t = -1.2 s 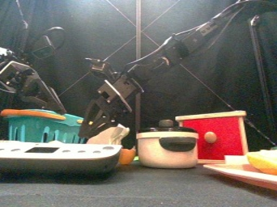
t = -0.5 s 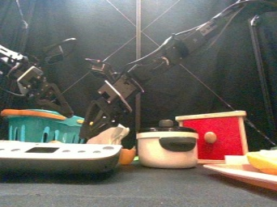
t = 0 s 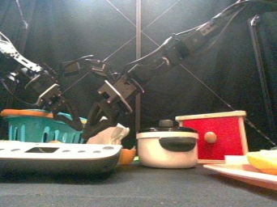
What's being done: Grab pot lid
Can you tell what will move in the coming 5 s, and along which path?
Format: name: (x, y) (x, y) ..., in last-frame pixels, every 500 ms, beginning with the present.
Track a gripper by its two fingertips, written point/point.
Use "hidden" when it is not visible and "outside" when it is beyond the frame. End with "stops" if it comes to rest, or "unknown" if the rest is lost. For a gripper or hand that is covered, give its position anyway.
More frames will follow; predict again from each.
left gripper: (80, 130)/(83, 128) (78, 129)/(81, 127) (76, 128)/(79, 127) (66, 121)/(70, 119) (56, 129)/(59, 128) (55, 131)/(58, 129) stops
right gripper: (82, 138)/(85, 139) (84, 138)/(87, 139) (86, 138)/(89, 139) (97, 141)/(100, 142) (99, 145)/(102, 146) (96, 147)/(99, 148) (93, 149)/(97, 150) (93, 150)/(97, 151) (92, 152)/(96, 152) (92, 147)/(96, 148) (94, 138)/(97, 139)

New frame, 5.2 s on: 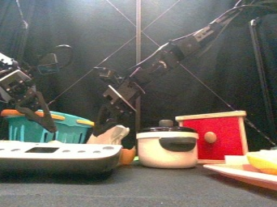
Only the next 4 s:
left gripper: (53, 132)/(56, 131) (60, 122)/(63, 120) (67, 112)/(70, 110) (73, 103)/(76, 101) (72, 96)/(75, 94) (70, 97)/(73, 94) (69, 99)/(72, 96) stops
right gripper: (94, 135)/(97, 136) (103, 125)/(106, 126) (111, 116)/(114, 117) (124, 110)/(128, 111) (151, 116)/(160, 119) (161, 120)/(170, 120) (165, 122)/(172, 121) (165, 124)/(172, 122) (166, 126)/(171, 124)

